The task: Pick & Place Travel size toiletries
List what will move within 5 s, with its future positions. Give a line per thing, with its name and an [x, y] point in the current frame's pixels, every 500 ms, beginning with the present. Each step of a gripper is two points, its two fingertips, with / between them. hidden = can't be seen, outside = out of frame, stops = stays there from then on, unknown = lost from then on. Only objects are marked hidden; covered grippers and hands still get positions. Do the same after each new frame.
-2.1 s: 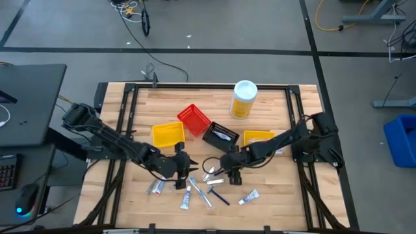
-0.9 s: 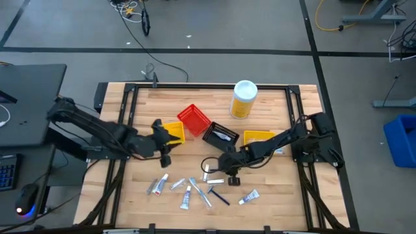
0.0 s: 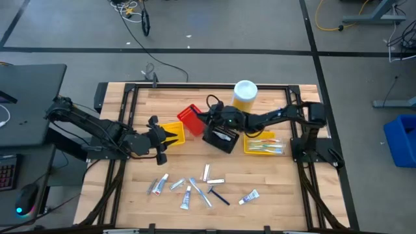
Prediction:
robot's left gripper: [177, 135]/[178, 140] [177, 133]/[178, 138] [177, 133]/[178, 138] [177, 133]/[178, 138] [177, 133]/[178, 137] [189, 141]/[189, 145] [193, 142]/[193, 146] [188, 136]/[189, 141] stops
robot's right gripper: [197, 117]/[198, 115] [193, 119]/[194, 117] [196, 119]/[199, 114] [227, 137]/[229, 130] [265, 149]/[268, 141] [266, 150]/[268, 143] [255, 150]/[258, 142] [220, 141]/[222, 132] [220, 143]/[222, 135] [213, 140]/[214, 131] [202, 131]/[203, 122]

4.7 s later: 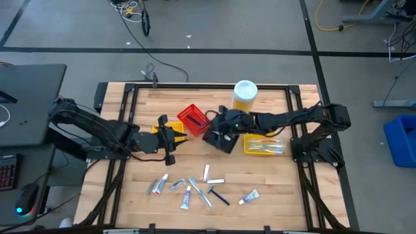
silver nail clipper: [215, 181] [215, 181] [215, 181] [215, 181] [215, 181] [215, 182] [215, 182] [214, 180] [213, 179] [212, 178] [207, 175]
robot's left gripper: [187, 135]/[188, 139] [185, 137]/[186, 141] [189, 151]/[189, 155] [194, 161]/[195, 165] [194, 161]/[194, 166] [194, 160]/[194, 165] [194, 160]/[194, 165] [194, 161]/[194, 165] [194, 161]/[194, 165] [196, 162]/[197, 166] [203, 168]/[204, 177]
robot's right gripper: [204, 133]/[205, 123] [202, 137]/[203, 128] [222, 177]/[220, 168] [225, 183]/[224, 174] [226, 183]/[225, 175] [222, 187]/[220, 178] [221, 184]/[220, 176] [221, 180]/[221, 176] [220, 179]/[219, 176] [219, 179]/[218, 176] [213, 176]/[213, 173]

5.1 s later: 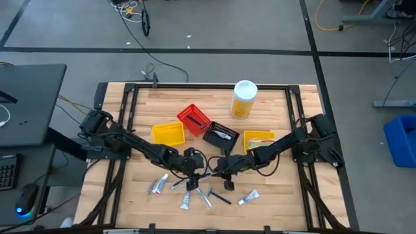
silver nail clipper: [206, 175] hidden hidden hidden hidden hidden hidden [168, 136] stops
robot's left gripper: [203, 168]/[204, 176] [204, 168]/[204, 176] [205, 166]/[205, 169] [186, 150]/[187, 152] [174, 128]/[175, 131] [170, 133]/[171, 136] [171, 132]/[173, 136] [177, 136]/[178, 140] [186, 156]/[186, 160] [190, 159]/[191, 164] [192, 160]/[192, 165]
robot's right gripper: [212, 175]/[212, 172] [207, 170]/[207, 167] [207, 170]/[207, 166] [207, 165]/[208, 155] [208, 168]/[209, 157] [209, 169]/[209, 158] [213, 171]/[213, 160] [213, 177]/[211, 167] [230, 193]/[227, 183] [246, 206]/[243, 194] [248, 200]/[246, 192]

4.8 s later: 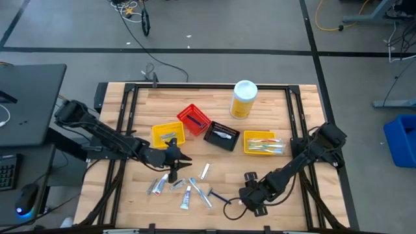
small toothpaste tube: [249, 197] [242, 197] [223, 182] [216, 142] hidden hidden hidden [220, 140] stops
robot's right gripper: [248, 203]/[246, 193] [245, 199]/[244, 194] [223, 187]/[222, 182] [212, 142]/[213, 137] [222, 139]/[223, 134] [220, 142]/[222, 133] [214, 160]/[214, 150] [221, 185]/[221, 174] [221, 199]/[221, 189] stops

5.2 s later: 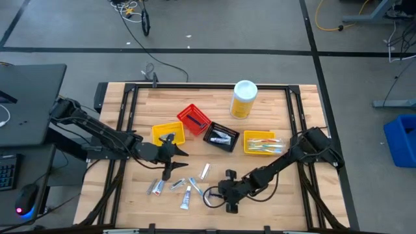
dark blue razor: [219, 196] [219, 191] [217, 169] [210, 138] [201, 133] [201, 141] [201, 145] stops
robot's left gripper: [189, 156]/[188, 165] [189, 156]/[188, 165] [189, 156]/[188, 164] [189, 153]/[189, 162] [186, 137]/[189, 144] [196, 138]/[199, 146] [197, 139]/[199, 148] [197, 140]/[199, 150] [197, 141]/[199, 148] [199, 140]/[200, 144] [199, 141]/[200, 143]
robot's right gripper: [220, 197]/[221, 191] [221, 191]/[220, 189] [217, 172]/[217, 170] [208, 130]/[209, 128] [201, 133]/[201, 131] [201, 143]/[201, 141] [200, 146]/[200, 144] [201, 147]/[201, 144] [200, 146]/[200, 144] [196, 147]/[196, 145] [196, 146]/[196, 143]

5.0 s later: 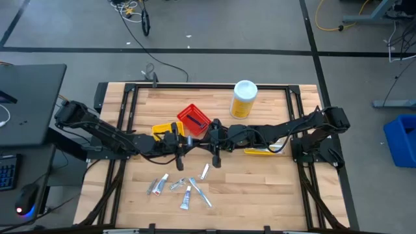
dark blue razor: [199, 144] [197, 138] [196, 122] [194, 122] hidden [192, 122] stops
robot's left gripper: [199, 141]/[200, 143] [198, 134]/[199, 136] [193, 117]/[194, 118] [192, 116]/[193, 118] [193, 116]/[194, 120] [199, 122]/[199, 128] [189, 135]/[189, 142] [188, 156]/[188, 162] stops
robot's right gripper: [196, 146]/[196, 143] [199, 139]/[201, 132] [211, 139]/[214, 129] [212, 139]/[215, 130] [212, 139]/[215, 130] [212, 143]/[215, 134] [214, 152]/[216, 142] [213, 166]/[213, 156] [207, 174]/[204, 163] [208, 172]/[205, 164] [210, 173]/[208, 169]

